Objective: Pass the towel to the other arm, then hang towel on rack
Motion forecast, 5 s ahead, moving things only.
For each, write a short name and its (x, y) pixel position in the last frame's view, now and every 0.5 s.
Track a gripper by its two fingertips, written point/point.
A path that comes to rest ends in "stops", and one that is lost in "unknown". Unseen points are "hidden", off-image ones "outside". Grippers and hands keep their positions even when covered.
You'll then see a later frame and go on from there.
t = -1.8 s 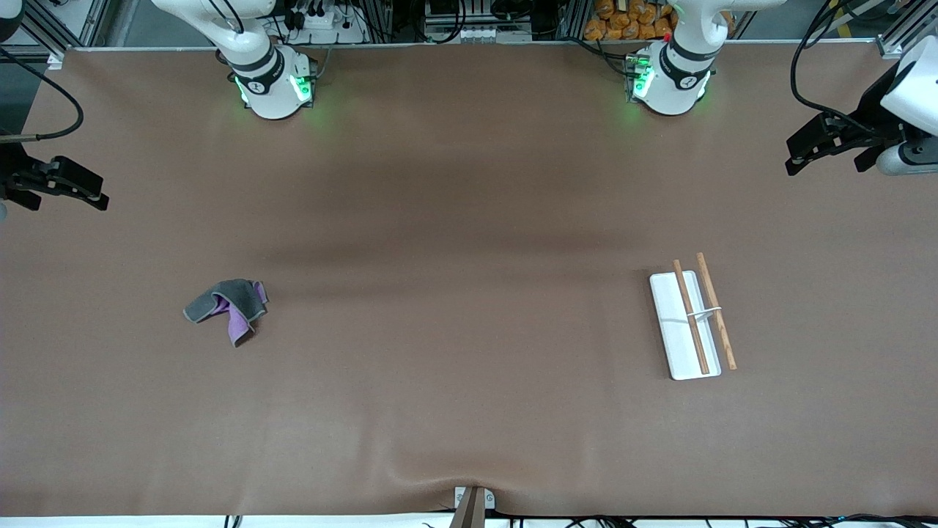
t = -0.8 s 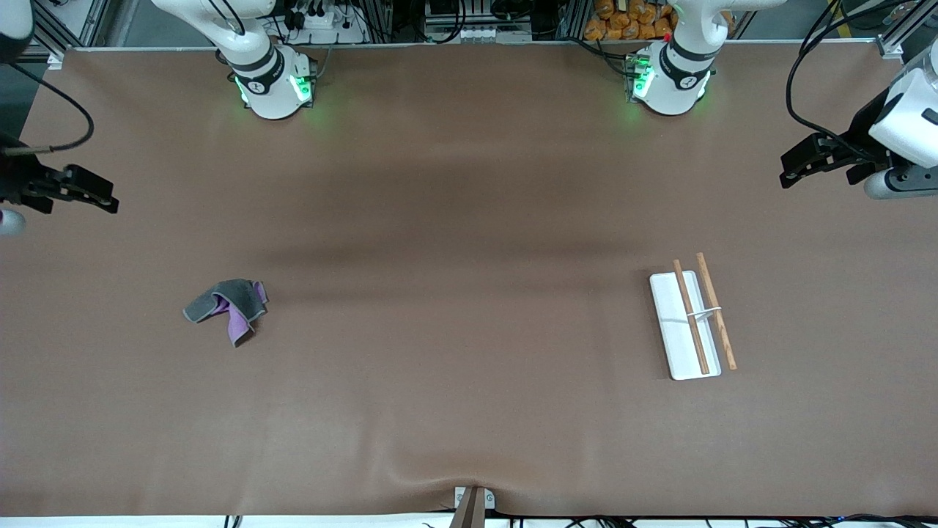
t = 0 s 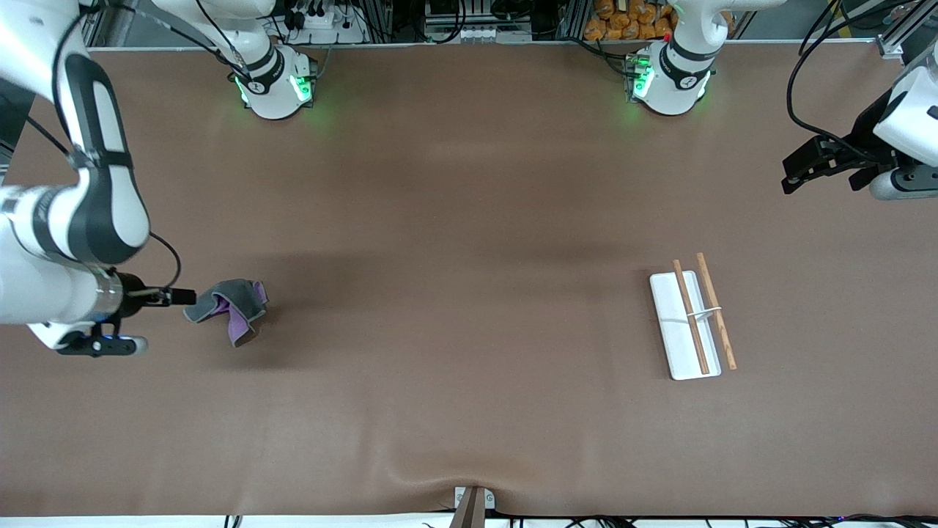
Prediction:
grey and purple towel: (230, 308) (230, 308) (233, 308) (237, 307) (241, 305) (230, 302) (233, 295) (305, 282) (403, 270) (503, 261) (517, 252)
robot's left gripper: (787, 189)/(849, 185) (791, 189)/(853, 185) (793, 188)/(855, 184) (794, 188)/(857, 184) (794, 188)/(857, 184) (794, 188)/(857, 184) (794, 188)/(857, 184) (793, 188)/(856, 184) (775, 200)/(837, 198) (717, 220)/(772, 217) (648, 256)/(700, 251)
robot's right gripper: (145, 297)/(190, 298) (170, 298)/(210, 299) (195, 293)/(234, 292) (207, 287)/(243, 287) (232, 286)/(239, 286) (222, 285)/(223, 285) (219, 276)/(221, 276) (293, 260)/(295, 260) (416, 231)/(418, 230) (487, 231)/(488, 230) (496, 226)/(497, 224)

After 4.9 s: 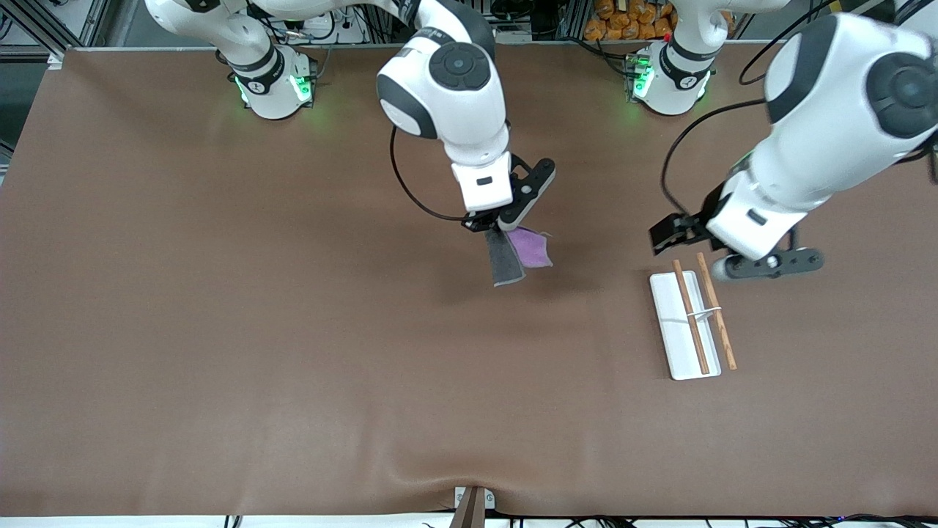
grey and purple towel: (516, 254) (517, 246) (515, 245) (514, 245) (514, 245) (515, 245) (519, 251) (573, 278) (619, 294) (658, 302) (686, 298)
robot's left gripper: (655, 251)/(708, 246) (586, 267)/(634, 262) (547, 261)/(592, 251) (532, 256)/(570, 245) (536, 254)/(559, 247) (541, 248)/(542, 248) (557, 256)/(558, 256) (604, 262)/(604, 262) (641, 276)/(642, 276) (692, 287)/(693, 287) (729, 289)/(730, 289)
robot's right gripper: (495, 227)/(497, 225) (498, 222)/(499, 220) (496, 221)/(497, 220) (496, 222)/(497, 220) (496, 222)/(497, 220) (496, 222)/(497, 220) (494, 224)/(498, 218) (472, 236)/(495, 204) (374, 261)/(415, 226) (209, 267)/(262, 244) (96, 228)/(157, 218)

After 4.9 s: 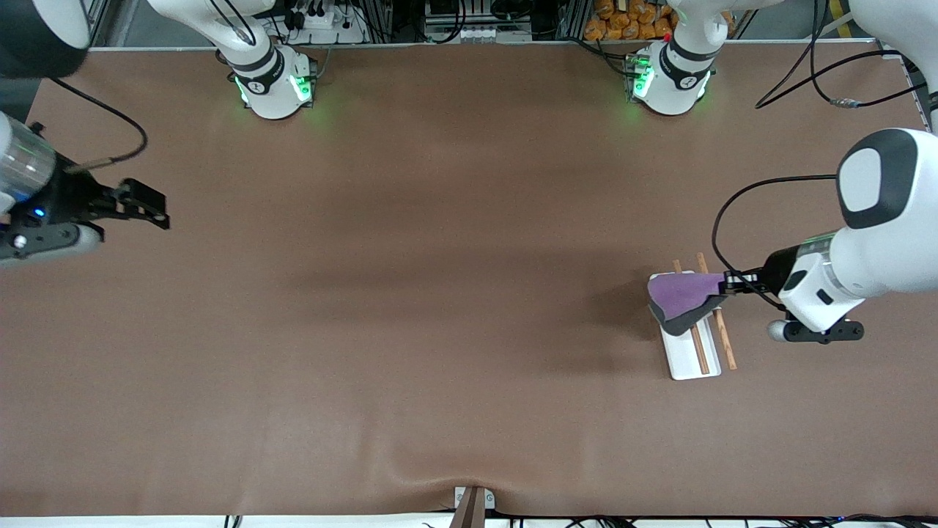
grey and purple towel: (683, 298) (704, 299) (711, 300) (705, 301) (697, 302) stops
robot's left gripper: (723, 289)/(724, 289) (770, 291)/(771, 291) (793, 291)/(793, 291) (782, 291)/(797, 293) (789, 292)/(824, 295) (828, 275)/(878, 282) (817, 249)/(874, 246) (818, 236)/(880, 229) (805, 219)/(872, 215) (799, 201)/(866, 198) (806, 185)/(869, 180)
robot's right gripper: (104, 234)/(164, 223) (60, 201)/(120, 197) (34, 191)/(94, 190) (26, 187)/(86, 187) stops

